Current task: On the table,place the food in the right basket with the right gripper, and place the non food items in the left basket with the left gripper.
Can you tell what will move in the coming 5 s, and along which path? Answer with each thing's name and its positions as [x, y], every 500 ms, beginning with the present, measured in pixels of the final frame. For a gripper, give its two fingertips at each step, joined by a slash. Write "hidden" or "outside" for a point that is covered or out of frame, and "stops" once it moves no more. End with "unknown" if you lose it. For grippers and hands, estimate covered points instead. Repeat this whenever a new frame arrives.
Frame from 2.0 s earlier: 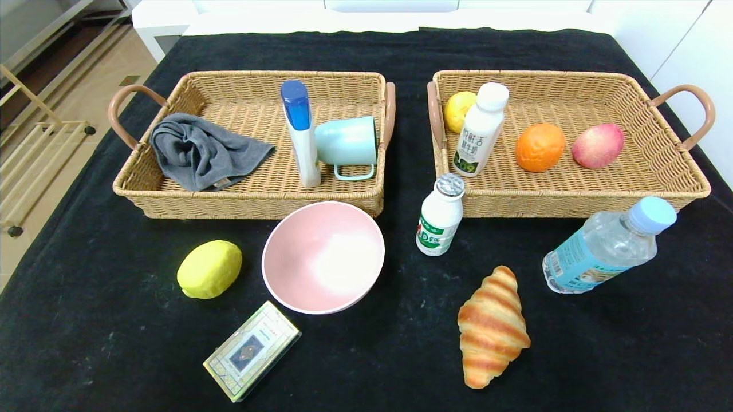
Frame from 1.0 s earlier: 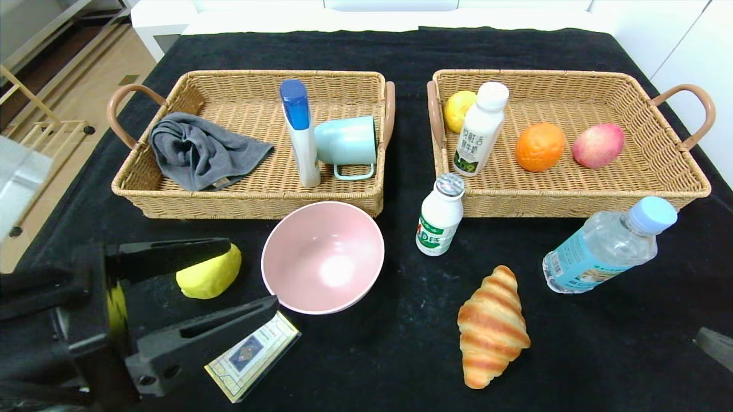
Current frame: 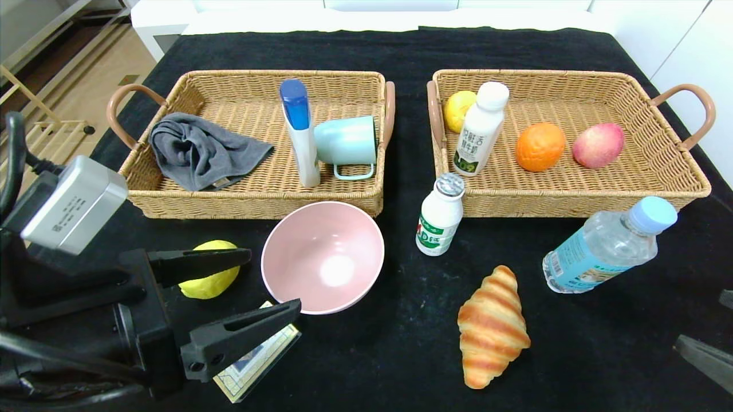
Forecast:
clear water bottle with blue label: [605, 247] [605, 247] [605, 247] [605, 247] [605, 247] [605, 247] [606, 247] [609, 247] [609, 246] [615, 244] [642, 220]
robot's left gripper: [247, 256]/[292, 308] [240, 259]/[285, 313] [239, 259]/[283, 314] [240, 261]/[284, 315] [241, 262]/[285, 316] stops
robot's right gripper: [684, 342]/[726, 299] [668, 306]/[720, 279] [623, 276]/[684, 261] [580, 252]/[646, 249] [575, 241]/[642, 244] [569, 240]/[636, 243] [573, 240]/[641, 242] [581, 244]/[620, 245] [579, 245]/[616, 246] [581, 246]/[616, 247] [604, 232]/[642, 231]

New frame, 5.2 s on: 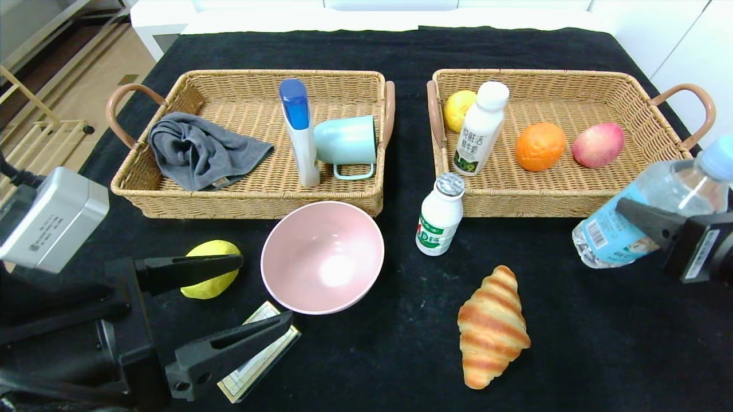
clear water bottle with blue label: [657, 206] [675, 136] [658, 113] [632, 116] [611, 122] [589, 128] [577, 132] [572, 135] stops
orange: [541, 148] [541, 148] [541, 148] [540, 146] [538, 142] [536, 138] [533, 135] [530, 134] stops
red apple: [598, 145] [598, 145] [598, 145] [598, 145] [600, 144] [602, 142] [607, 140] [616, 137] [621, 135] stops
robot's left gripper: [239, 263]/[283, 320] [235, 256]/[280, 313] [235, 256]/[279, 313] [233, 255]/[278, 312] stops
robot's right gripper: [621, 212]/[661, 210] [660, 125]/[703, 126] [638, 105]/[679, 107] [608, 119]/[646, 120] [596, 130]/[632, 131] [584, 133]/[632, 135] [583, 129]/[644, 131] [592, 156]/[663, 153] [571, 241]/[645, 237] [509, 261]/[584, 270] [477, 284]/[550, 289]

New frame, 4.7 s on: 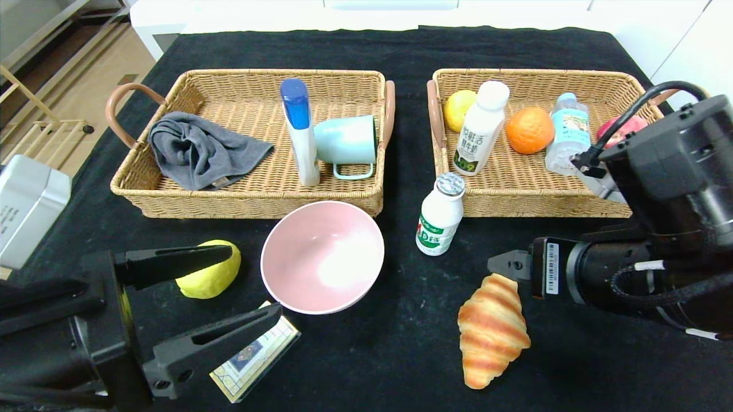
croissant: [493, 327] [493, 327] [493, 327] [493, 327] [493, 327] [493, 327] [494, 328] [495, 328] [500, 328] [528, 292] [566, 216]
robot's right gripper: [494, 265]/[566, 276] [472, 291]/[546, 293] [462, 299]/[536, 303] [463, 302]/[537, 306] [459, 304]/[532, 310] [457, 311]/[529, 316] [476, 313]/[511, 317] [477, 313]/[510, 316] [478, 311]/[512, 314] [506, 279]/[544, 282] [544, 199]/[583, 203]

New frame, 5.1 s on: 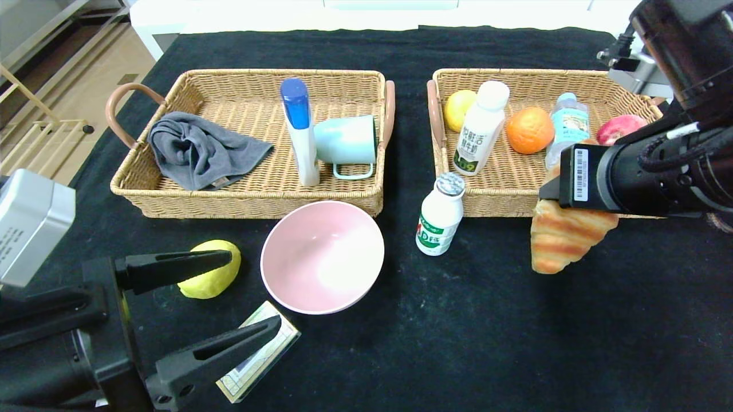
croissant: [572, 205] [587, 149] [579, 124] [570, 119] [567, 126] [570, 144] [573, 162] [578, 172] [584, 173] stops
robot's right gripper: [548, 191]/[587, 195] [563, 135]/[600, 141] [561, 110]/[596, 116] [552, 108]/[583, 114] [545, 109]/[586, 117] [537, 110]/[594, 120] [535, 111]/[598, 122] [538, 155]/[608, 158] [529, 198]/[595, 193] [519, 257]/[576, 235] [482, 276]/[537, 239]

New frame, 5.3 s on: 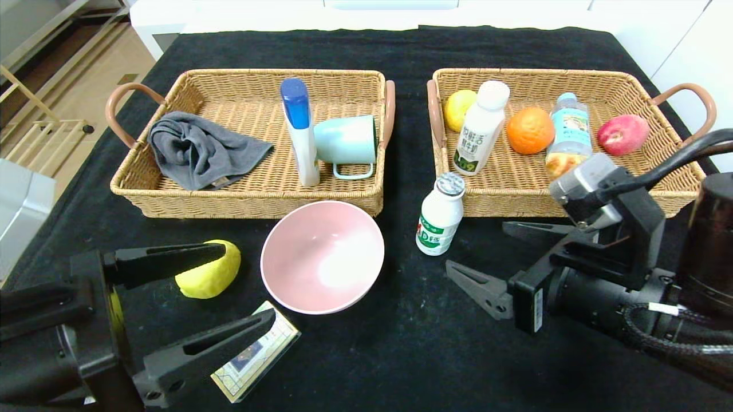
small white bottle with green label: [440, 216] [440, 216] [440, 216] [440, 216] [441, 215] [441, 215] [447, 210] [492, 169] [537, 129] [564, 104] [554, 111]
robot's left gripper: [221, 251]/[265, 318] [217, 248]/[261, 315] [215, 247]/[259, 314] [209, 244]/[255, 309] [208, 244]/[254, 308] [209, 245]/[254, 309] [209, 245]/[255, 310] [209, 245]/[255, 309] [211, 246]/[256, 310] [209, 245]/[255, 309] [205, 242]/[251, 308]
robot's right gripper: [452, 266]/[507, 228] [425, 234]/[484, 204] [411, 222]/[471, 196] [406, 218]/[466, 194] [422, 213]/[453, 201] [423, 214]/[453, 202] [424, 215]/[454, 202] [451, 199]/[483, 189] [508, 141]/[542, 135] [552, 84]/[588, 83] [534, 101]/[568, 100]

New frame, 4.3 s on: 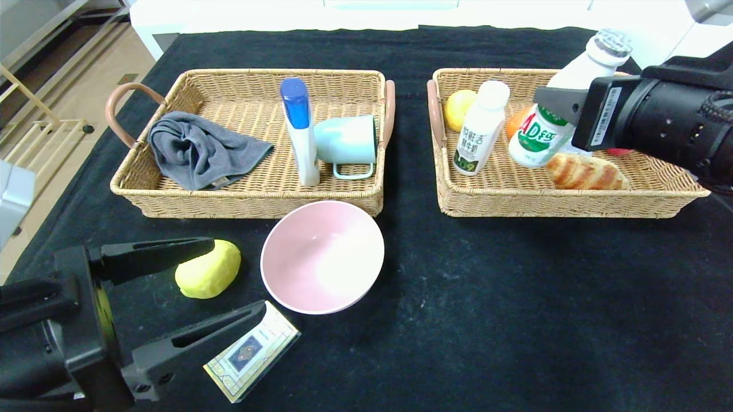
small white bottle with green label: [567, 102] [557, 109] [547, 116] [537, 125] [523, 134] [512, 152] [512, 161] stops
robot's left gripper: [210, 246]/[256, 310] [206, 242]/[251, 308] [206, 244]/[251, 309] [206, 244]/[252, 309] [206, 243]/[252, 309] [206, 243]/[251, 309] [207, 244]/[252, 310] [205, 238]/[252, 303] [208, 242]/[254, 309] [195, 235]/[248, 296] [163, 223]/[225, 272]
robot's right gripper: [542, 95]/[578, 93] [541, 95]/[576, 94] [528, 113]/[561, 112] [517, 118]/[549, 117] [514, 122]/[545, 121] [504, 123]/[553, 121] [503, 138]/[563, 131] [500, 224]/[554, 194] [517, 323]/[548, 259] [538, 335]/[565, 271] [549, 332]/[576, 267]

